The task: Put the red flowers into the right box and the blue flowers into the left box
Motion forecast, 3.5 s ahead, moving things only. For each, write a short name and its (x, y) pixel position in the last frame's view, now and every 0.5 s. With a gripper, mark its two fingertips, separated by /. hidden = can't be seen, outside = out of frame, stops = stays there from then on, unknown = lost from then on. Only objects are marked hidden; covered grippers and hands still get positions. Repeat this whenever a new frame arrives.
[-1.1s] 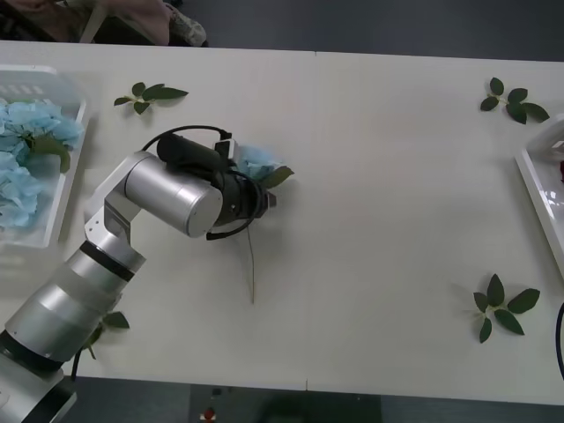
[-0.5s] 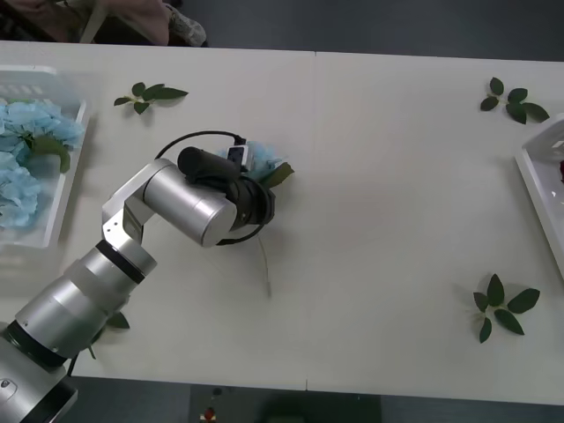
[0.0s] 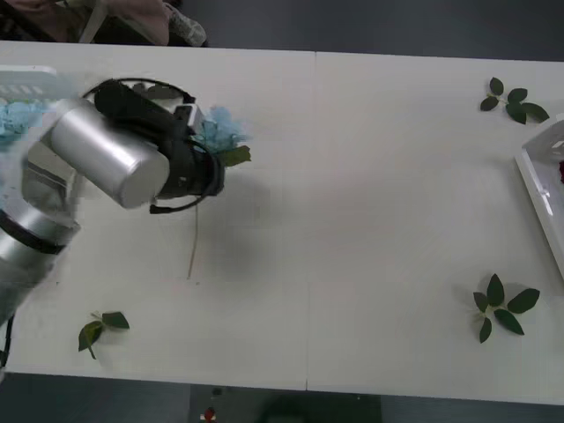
blue flower with stem: (214, 160) (12, 86) hidden hidden hidden hidden hidden hidden
robot's left gripper: (211, 182)/(211, 182) outside outside outside outside (157, 173)/(120, 146) (231, 193)/(201, 148) (251, 193)/(220, 146)
robot's right gripper: outside outside (559, 143)/outside (502, 128)/(520, 81) (459, 141)/(463, 90) (441, 168)/(431, 115) (446, 166)/(437, 113) (446, 166)/(437, 113)

